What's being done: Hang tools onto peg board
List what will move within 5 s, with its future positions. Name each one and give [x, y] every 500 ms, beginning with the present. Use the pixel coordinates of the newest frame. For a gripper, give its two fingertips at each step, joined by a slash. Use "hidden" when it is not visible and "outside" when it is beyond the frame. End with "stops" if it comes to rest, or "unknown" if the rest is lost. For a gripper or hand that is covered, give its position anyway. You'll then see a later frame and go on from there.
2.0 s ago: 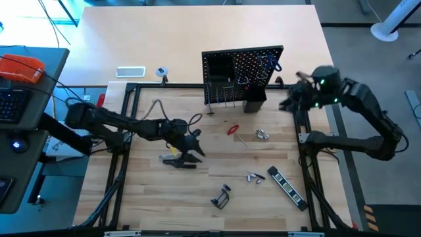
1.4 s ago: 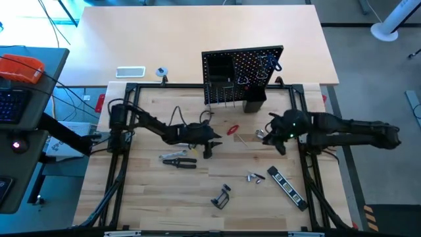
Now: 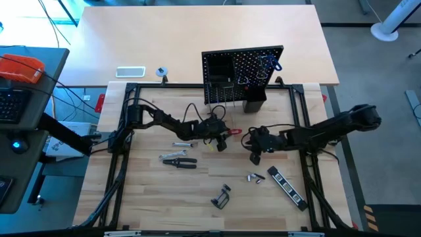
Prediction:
red T-handle hex key: [234, 130] [234, 129] [233, 130] [232, 130] [232, 132] [232, 137] [232, 144] [231, 147] [229, 147] [228, 145] [225, 136]
robot's left gripper: [230, 130]/[231, 134] [229, 131]/[230, 135] [229, 132]/[230, 136] [229, 132]/[230, 136] [229, 132]/[230, 135] [230, 140]/[230, 141] [231, 145]/[231, 147] [231, 147]/[231, 149] [228, 147]/[228, 149] [225, 142]/[225, 143] [220, 129]/[220, 130]
robot's right gripper: [243, 147]/[245, 144] [239, 137]/[241, 133] [236, 132]/[237, 128] [235, 134]/[236, 129] [233, 136]/[234, 134] [233, 141]/[233, 140] [234, 147]/[234, 146] [235, 150]/[235, 147] [237, 149]/[237, 146] [239, 152]/[239, 149] [236, 151]/[235, 148]

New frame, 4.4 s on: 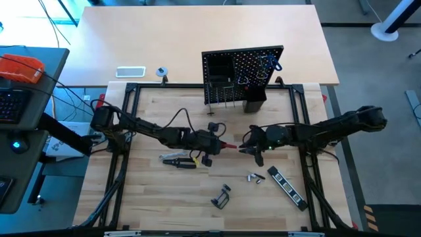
red T-handle hex key: [228, 147] [225, 137] [224, 132] [223, 136] [225, 139] [228, 142] [228, 142] [229, 142] [228, 143] [228, 144] [243, 132]
robot's left gripper: [226, 144]/[225, 146] [221, 131]/[221, 133] [220, 128]/[219, 129] [219, 131]/[218, 131] [222, 136]/[222, 136] [225, 137]/[225, 136] [227, 136]/[226, 136] [227, 135]/[227, 135] [227, 135]/[227, 134] [225, 128]/[223, 128] [217, 114]/[217, 116]
robot's right gripper: [239, 151]/[239, 148] [237, 152]/[236, 150] [235, 149]/[234, 146] [236, 145]/[234, 141] [239, 140]/[236, 135] [236, 140]/[233, 135] [231, 142]/[229, 137] [231, 143]/[230, 141] [231, 142]/[230, 140] [232, 144]/[231, 142] [247, 132]/[247, 129]

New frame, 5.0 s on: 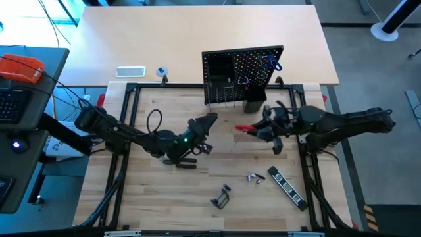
red T-handle hex key: [243, 132] [259, 111] [264, 97] [262, 88] [260, 80] stops
robot's left gripper: [217, 114]/[217, 116] [212, 106]/[213, 112] [212, 114]/[212, 121] [210, 117]/[210, 124] [210, 118]/[211, 125] stops
robot's right gripper: [247, 132]/[247, 129] [263, 111]/[263, 109] [270, 95]/[270, 92] [263, 90]/[264, 87] [262, 80]/[263, 77] [261, 77]/[262, 75] [261, 75]/[262, 73] [260, 78]/[260, 76] [261, 77]/[261, 75] [262, 76]/[263, 74] [263, 77]/[264, 74]

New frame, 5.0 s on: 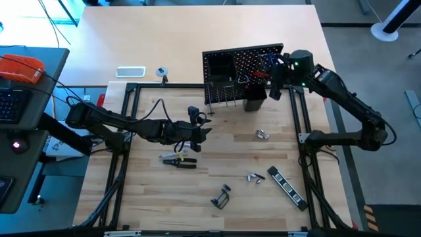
red T-handle hex key: [259, 78] [258, 97] [256, 96] [254, 96] stops
black pliers: [180, 163] [180, 163] [180, 163] [180, 163] [180, 163] [180, 163] [180, 163] [181, 163] [186, 161] [189, 162] [190, 161]
robot's left gripper: [211, 120]/[211, 128] [210, 120]/[210, 127] [209, 120]/[209, 128] [208, 121]/[208, 128] [195, 141]/[194, 148] [188, 157]/[186, 164] [189, 156]/[187, 163] [190, 160]/[189, 162] [199, 153]/[199, 153] [190, 152]/[190, 152] [175, 156]/[174, 159]
robot's right gripper: [263, 77]/[264, 74] [262, 79]/[264, 74] [262, 83]/[264, 78] [262, 103]/[263, 99] [253, 137]/[252, 133] [245, 156]/[244, 151] [245, 160]/[244, 156] [245, 160]/[244, 155] [243, 160]/[243, 156] [242, 163]/[242, 159] [229, 167]/[229, 163]

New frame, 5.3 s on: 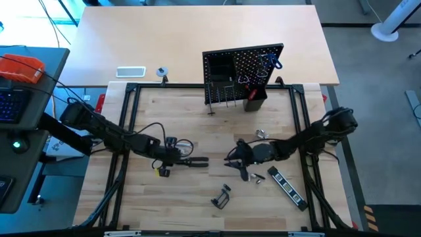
black pliers: [193, 161] [198, 162] [200, 163] [201, 163] [201, 164] [203, 166] [204, 166] [205, 166] [204, 162] [203, 157] [201, 156]
robot's left gripper: [178, 159]/[178, 161] [182, 160]/[182, 161] [183, 161]/[183, 161] [185, 160]/[185, 161] [187, 159]/[187, 160] [187, 159]/[187, 159] [189, 160]/[189, 160] [189, 159]/[189, 160] [190, 157]/[190, 158] stops
robot's right gripper: [224, 164]/[223, 160] [215, 165]/[216, 162] [211, 163]/[212, 159] [218, 165]/[220, 161] [208, 169]/[211, 166] [217, 172]/[219, 168] [216, 179]/[218, 174] [209, 174]/[212, 170] [206, 166]/[210, 162] [206, 158]/[209, 154] [206, 157]/[207, 155]

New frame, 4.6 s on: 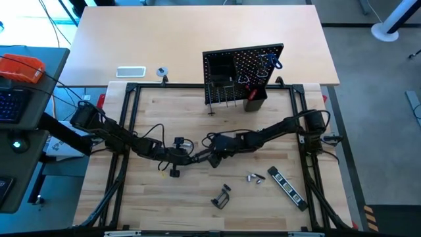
robot's left gripper: [191, 159]/[191, 159] [193, 156]/[193, 157] [196, 150]/[196, 150] [196, 150]/[196, 155] [198, 154]/[196, 163] [200, 155]/[198, 163] [204, 166]/[202, 172] [201, 169]/[200, 170] [198, 168]/[198, 168] [190, 165]/[190, 165] [189, 161]/[189, 161]
robot's right gripper: [206, 158]/[209, 154] [206, 156]/[207, 153] [206, 155]/[206, 154] [207, 155]/[207, 154] [208, 157]/[208, 156] [208, 156]/[208, 155] [208, 155]/[208, 155] [209, 156]/[209, 155] [211, 161]/[212, 158] [213, 164]/[213, 161] [208, 161]/[208, 155]

